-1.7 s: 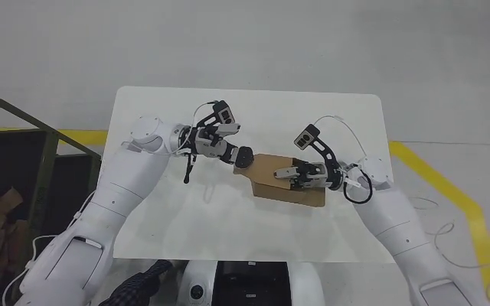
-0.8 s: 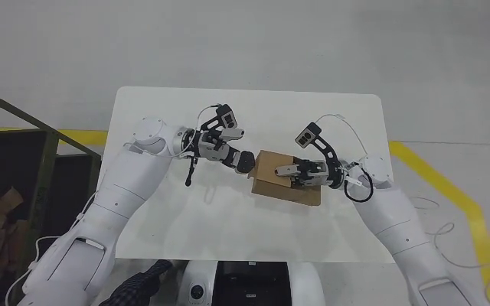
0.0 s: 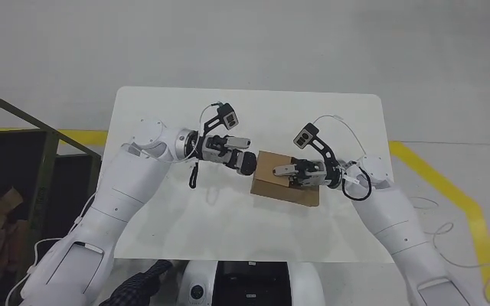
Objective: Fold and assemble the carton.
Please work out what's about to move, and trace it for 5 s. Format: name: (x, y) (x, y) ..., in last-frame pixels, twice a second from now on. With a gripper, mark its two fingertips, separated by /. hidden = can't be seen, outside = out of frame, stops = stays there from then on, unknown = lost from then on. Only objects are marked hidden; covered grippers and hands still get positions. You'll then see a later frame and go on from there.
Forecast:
brown cardboard carton: (283, 177) (284, 175) (284, 174) (284, 175) (284, 176) (284, 177) (288, 175) stops
robot's left gripper: (256, 167)/(248, 143) (259, 165)/(251, 142) (263, 165)/(256, 141) (265, 164)/(258, 141) (266, 164)/(260, 140) (268, 164)/(262, 141) (256, 158)/(248, 135) (247, 162)/(237, 139) (236, 158)/(233, 160) (237, 143)/(242, 170) (236, 140)/(241, 168)
robot's right gripper: (273, 171)/(273, 172) (273, 168)/(273, 168) (273, 167)/(273, 168) (273, 168)/(273, 168) (273, 168)/(273, 168) (274, 167)/(273, 168) (282, 165)/(282, 165) (279, 175)/(279, 175) (285, 170)/(285, 170) (283, 166)/(283, 166) (282, 165)/(282, 166)

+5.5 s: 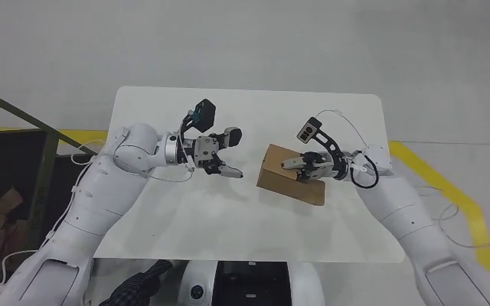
brown cardboard carton: (289, 174) (289, 169) (290, 163) (287, 163) (286, 165) (281, 168) (277, 171) (278, 173) (278, 174) (276, 172) (270, 165)
robot's left gripper: (241, 136)/(241, 178) (245, 137)/(245, 182) (237, 123)/(241, 172) (237, 121)/(242, 170) (238, 124)/(241, 174) (253, 134)/(250, 185) (257, 141)/(252, 191) (260, 148)/(254, 190) (262, 153)/(257, 187) (259, 152)/(255, 186) (252, 146)/(249, 180)
robot's right gripper: (282, 165)/(281, 165) (275, 163)/(275, 163) (278, 156)/(278, 157) (275, 156)/(275, 157) (272, 160)/(272, 161) (266, 167)/(266, 168) (262, 171)/(262, 171) (260, 174)/(260, 174) (259, 174)/(259, 174) (266, 164)/(261, 174) (284, 153)/(277, 165)

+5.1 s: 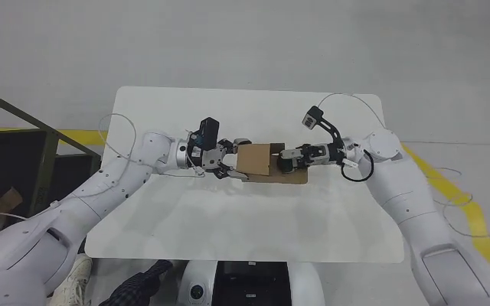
brown cardboard carton: (269, 164) (274, 165) (278, 167) (278, 165) (278, 164) (268, 160) (261, 153) (264, 156) (267, 159) (268, 162) (268, 164)
robot's left gripper: (251, 145)/(248, 179) (256, 147)/(252, 181) (260, 147)/(257, 182) (262, 147)/(258, 182) (261, 146)/(257, 180) (250, 144)/(248, 176) (243, 137)/(243, 169) (244, 137)/(244, 169) (250, 143)/(249, 175) stops
robot's right gripper: (283, 154)/(278, 163) (267, 164)/(267, 164) (258, 166)/(258, 166) (253, 169)/(253, 169) (256, 166)/(256, 167) (279, 153)/(279, 153) (287, 160)/(286, 160) (276, 174)/(276, 174) (271, 166)/(271, 166) (275, 160)/(275, 160) (287, 138)/(287, 138)

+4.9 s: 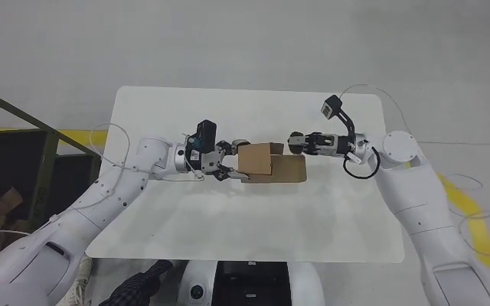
robot's right gripper: (287, 141)/(287, 141) (277, 148)/(277, 148) (269, 155)/(269, 155) (294, 142)/(294, 142) (296, 161)/(296, 161) (283, 160)/(283, 160) (284, 158)/(284, 158) (282, 161)/(282, 163) (279, 165)/(279, 167) stops

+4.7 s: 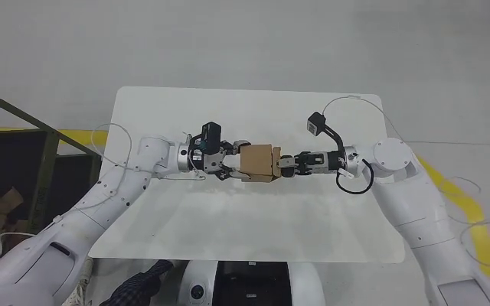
brown cardboard carton: (260, 163) (260, 164) (259, 164) (258, 164) (256, 164) (256, 162) (256, 162) (252, 164) (248, 164) stops
robot's left gripper: (251, 146)/(250, 178) (251, 146)/(250, 179) (252, 146)/(251, 179) (250, 146)/(250, 178) (251, 145)/(250, 177) (250, 144)/(250, 176) (250, 144)/(250, 176) (246, 145)/(247, 176) (241, 149)/(244, 176) (231, 139)/(236, 181) (197, 116)/(212, 159)
robot's right gripper: (277, 164)/(278, 166) (277, 163)/(278, 164) (273, 164)/(274, 165) (274, 166)/(274, 167) (271, 168)/(271, 168) (274, 164)/(275, 167) (272, 169)/(272, 169) (281, 161)/(281, 161) (288, 164)/(288, 164) (290, 165)/(290, 165) (317, 142)/(317, 142)

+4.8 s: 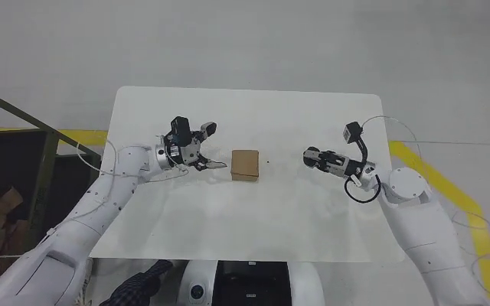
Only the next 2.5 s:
robot's left gripper: (215, 124)/(225, 168) (178, 104)/(196, 146) (169, 92)/(188, 133) (159, 86)/(180, 125) stops
robot's right gripper: (303, 152)/(303, 153) (341, 128)/(341, 128) (376, 111)/(376, 112) (391, 100)/(392, 100) (390, 101)/(399, 108) (390, 101)/(400, 109)

